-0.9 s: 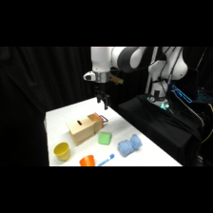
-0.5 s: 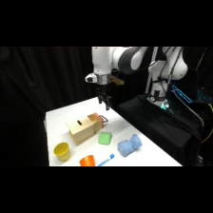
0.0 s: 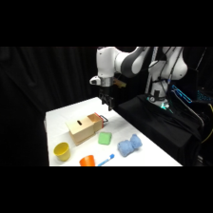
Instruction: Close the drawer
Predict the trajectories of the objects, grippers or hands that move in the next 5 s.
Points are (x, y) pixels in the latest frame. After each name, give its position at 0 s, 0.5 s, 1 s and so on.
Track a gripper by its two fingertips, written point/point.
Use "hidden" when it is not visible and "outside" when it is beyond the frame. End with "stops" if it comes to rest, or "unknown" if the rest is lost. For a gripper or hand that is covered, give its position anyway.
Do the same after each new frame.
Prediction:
wooden drawer with red front and black handle: (91, 125) (91, 125) (91, 125) (91, 125) (91, 125) (91, 125) (91, 126) (89, 126) (84, 128) (81, 130) (80, 130)
gripper: (103, 104)/(110, 110) (104, 105)/(110, 111) (105, 109)/(110, 114) (103, 112)/(109, 118) (103, 116)/(108, 122) (101, 119)/(106, 125) (100, 120)/(105, 126) (98, 120)/(103, 127) (95, 122)/(100, 128) (90, 123)/(96, 130) (91, 120)/(97, 127)

